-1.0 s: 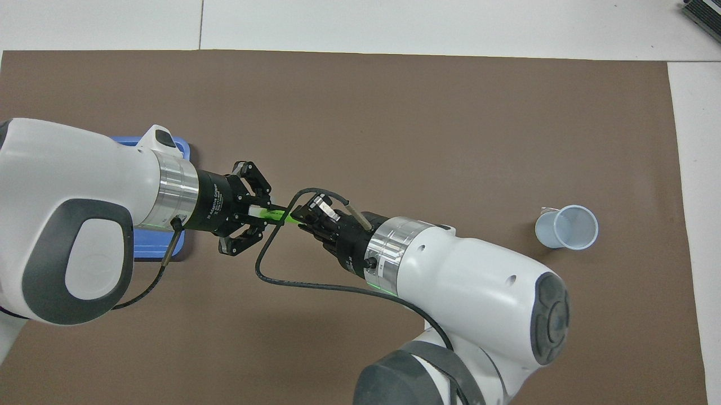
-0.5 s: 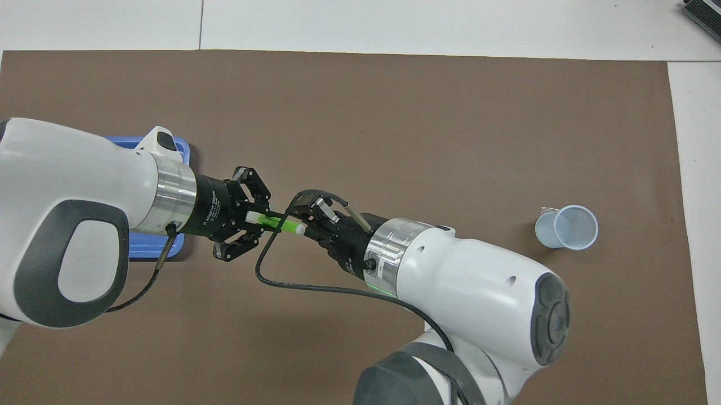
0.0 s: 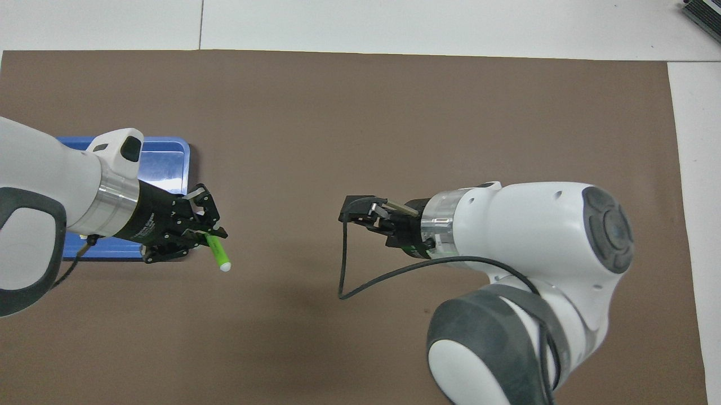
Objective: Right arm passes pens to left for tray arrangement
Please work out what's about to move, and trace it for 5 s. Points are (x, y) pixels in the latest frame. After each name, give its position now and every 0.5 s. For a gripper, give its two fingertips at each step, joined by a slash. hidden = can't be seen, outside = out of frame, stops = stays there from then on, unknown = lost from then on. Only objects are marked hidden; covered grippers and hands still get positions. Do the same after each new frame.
green pen: (214, 242) (132, 255) (110, 238) (122, 223) (134, 211) (143, 205) stops
robot's left gripper: (219, 233)/(212, 241) (142, 245)/(133, 247) (122, 231)/(113, 231) (134, 217)/(125, 217) (145, 207)/(137, 207) (155, 201)/(147, 200) (155, 196)/(135, 194) (161, 195)/(120, 191) (143, 181)/(97, 178) (108, 172)/(53, 169) (84, 177)/(21, 176)
robot's right gripper: (390, 239)/(347, 217) (476, 238)/(429, 229) (559, 216)/(511, 226) (592, 198)/(542, 208) (607, 207)/(557, 216) (609, 211)/(559, 220) (621, 205)/(569, 213) (647, 181)/(592, 189) (655, 183)/(599, 189) (676, 184)/(617, 190) (672, 184)/(614, 190)

